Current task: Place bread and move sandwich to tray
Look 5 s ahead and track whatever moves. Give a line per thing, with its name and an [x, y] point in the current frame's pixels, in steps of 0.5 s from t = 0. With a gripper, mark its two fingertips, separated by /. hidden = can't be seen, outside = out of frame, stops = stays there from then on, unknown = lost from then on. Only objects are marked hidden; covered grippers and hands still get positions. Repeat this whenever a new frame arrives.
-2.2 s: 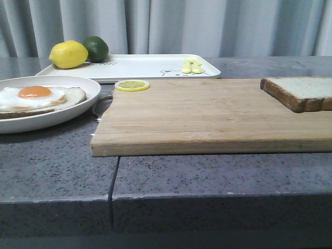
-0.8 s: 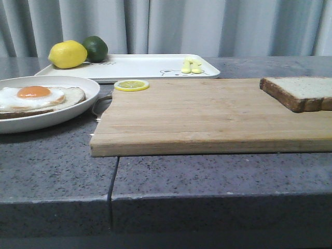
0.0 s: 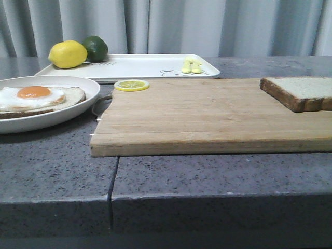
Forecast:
plain bread slice: [305, 94] [304, 94] [304, 94] [303, 80] [236, 34] [151, 6] [67, 23] [39, 58] [34, 76] [35, 79] [34, 82]
robot's right gripper: outside outside outside outside outside outside outside [60, 41]/[67, 49] [61, 68]/[68, 75] [60, 67]/[71, 78] [54, 61]/[81, 84]

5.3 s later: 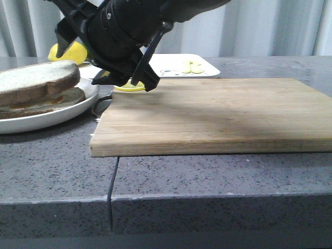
robot's right gripper: [58, 61]/[85, 84] outside outside outside outside outside outside outside stops

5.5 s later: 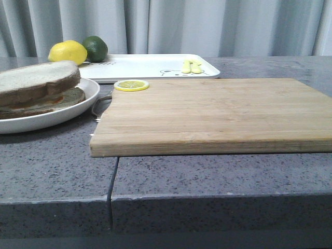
plain bread slice: [32, 83] [32, 83] [32, 83] [33, 81] [38, 74] [50, 29] [76, 6] [108, 14] [129, 24] [132, 41] [131, 48]
round white plate: [37, 105] [37, 105] [37, 105] [38, 103] [42, 95] [50, 45] [70, 17] [102, 26] [125, 36] [128, 52] [127, 59]
bread slice with fried egg: [36, 102] [36, 102] [36, 102] [37, 100] [42, 92] [48, 63] hidden hidden hidden hidden hidden
robot's left gripper: outside outside outside outside outside outside [25, 26]/[26, 26] [80, 29]/[81, 28] [98, 41]/[98, 40] [97, 61]/[98, 61] [93, 67]/[93, 67]

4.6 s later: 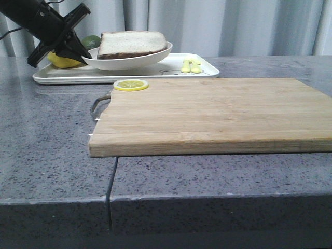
plain bread slice: [132, 45] [131, 49] [131, 53] stops
round white plate: [127, 56] [126, 60] [126, 63] stops
robot's left gripper: [97, 62]/[97, 61] [92, 68]/[92, 67] [95, 67]/[95, 67] [95, 67]/[97, 66] [94, 69]/[101, 62] [81, 70]/[88, 63] [63, 4]/outside outside outside outside outside

